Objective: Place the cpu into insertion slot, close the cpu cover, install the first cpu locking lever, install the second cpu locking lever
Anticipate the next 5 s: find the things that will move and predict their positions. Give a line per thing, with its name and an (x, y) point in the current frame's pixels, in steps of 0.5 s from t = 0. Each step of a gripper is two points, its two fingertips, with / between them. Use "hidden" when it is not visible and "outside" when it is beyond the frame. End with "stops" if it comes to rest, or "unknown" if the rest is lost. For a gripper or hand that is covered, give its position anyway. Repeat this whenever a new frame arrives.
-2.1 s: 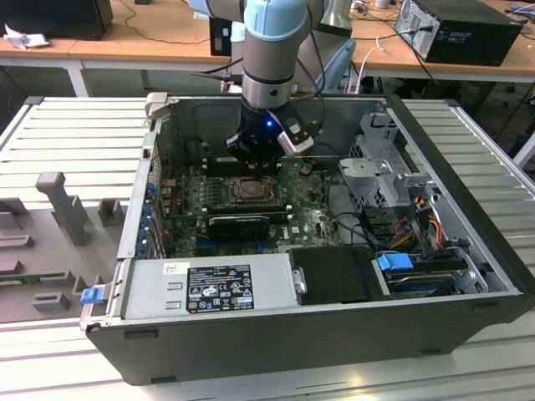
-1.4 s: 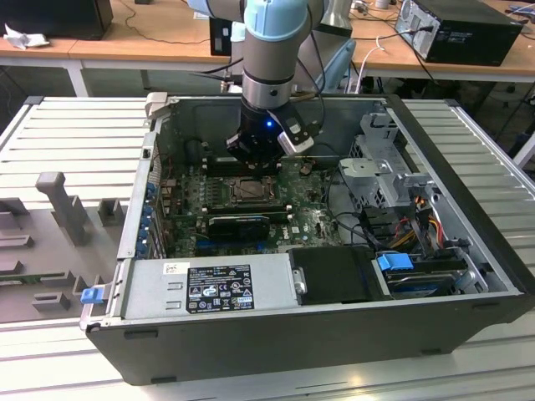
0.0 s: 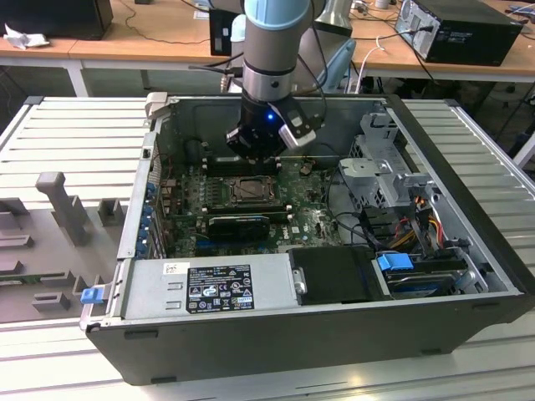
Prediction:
gripper: (257, 173)/(257, 173) (257, 174)/(257, 174) (258, 175)/(257, 175) (258, 177)/(258, 177) (258, 171)/(258, 171) (259, 165)/(259, 165) (260, 170)/(259, 170) (260, 174)/(260, 174) (261, 180)/(260, 180) (260, 188)/(260, 188) (259, 193)/(259, 193)

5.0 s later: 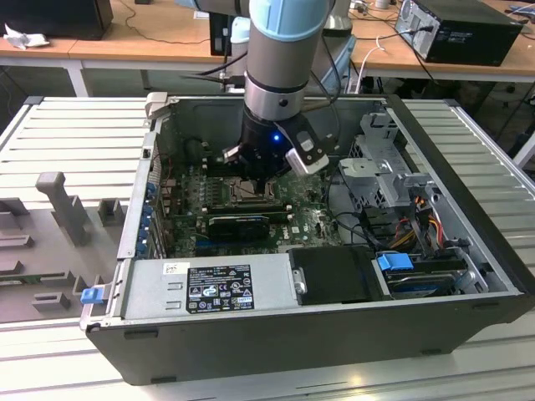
gripper: (259, 193)/(259, 193) (254, 194)/(253, 194) (249, 194)/(248, 194) (246, 197)/(245, 197) (243, 200)/(243, 200) (240, 200)/(239, 200) (237, 201)/(236, 201) (235, 203)/(235, 203) (232, 204)/(232, 204) (229, 205)/(229, 205) (229, 207)/(228, 207)

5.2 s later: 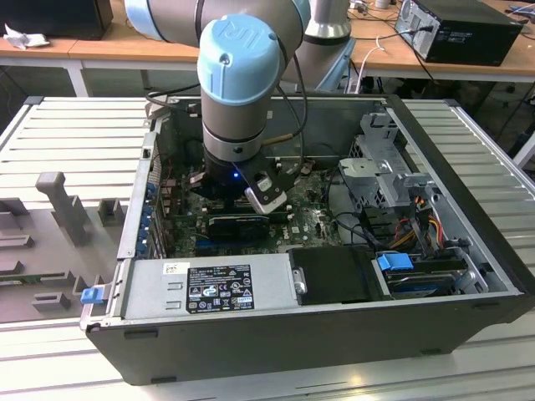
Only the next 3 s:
gripper: (229, 207)/(228, 207) (229, 206)/(228, 206) (229, 205)/(228, 205) (229, 205)/(228, 205) (228, 203)/(228, 203) (228, 195)/(228, 195) (228, 192)/(228, 192)

